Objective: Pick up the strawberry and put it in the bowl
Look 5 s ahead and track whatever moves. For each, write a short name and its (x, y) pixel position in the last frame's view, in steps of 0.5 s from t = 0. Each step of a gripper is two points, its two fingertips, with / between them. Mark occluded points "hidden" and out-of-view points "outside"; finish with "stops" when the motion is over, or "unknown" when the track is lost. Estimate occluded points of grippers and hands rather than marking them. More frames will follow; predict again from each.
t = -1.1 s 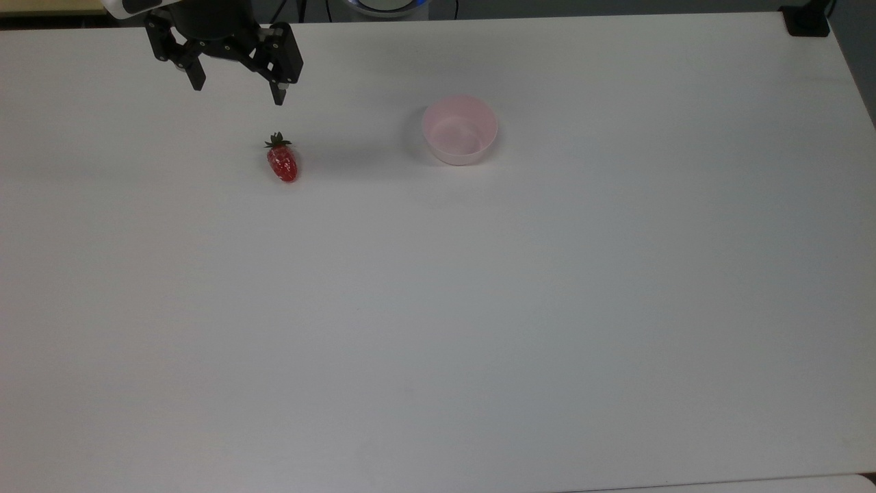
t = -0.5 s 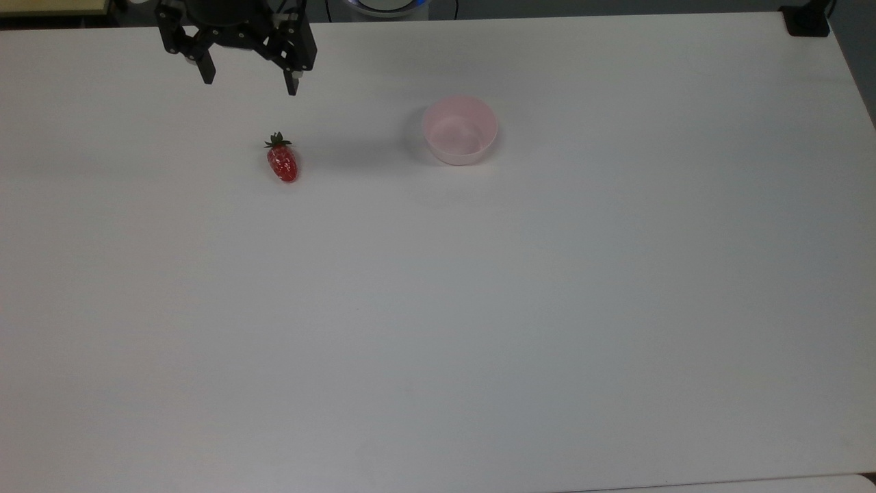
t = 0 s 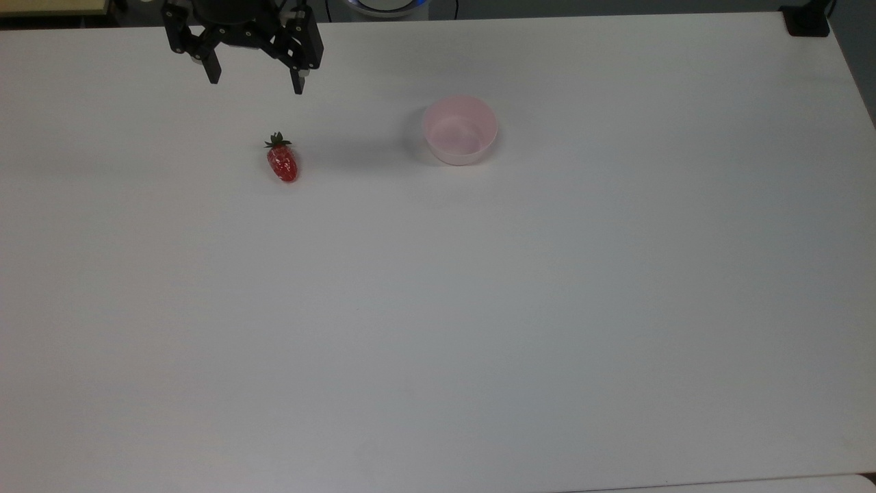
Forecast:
red strawberry: (282, 159) (282, 159) (282, 159) (282, 159) (282, 159) (282, 159) (282, 159) (282, 159) (280, 144) (305, 124) (438, 109)
gripper: (220, 77)/(295, 88) (225, 77)/(300, 88) (225, 77)/(300, 87) (233, 68)/(307, 76) (256, 84)/(327, 87) (259, 123)/(320, 122) (269, 152)/(318, 143) (274, 165)/(309, 155) (271, 161)/(296, 154) (281, 125)/(310, 119) (434, 112)/(459, 105)

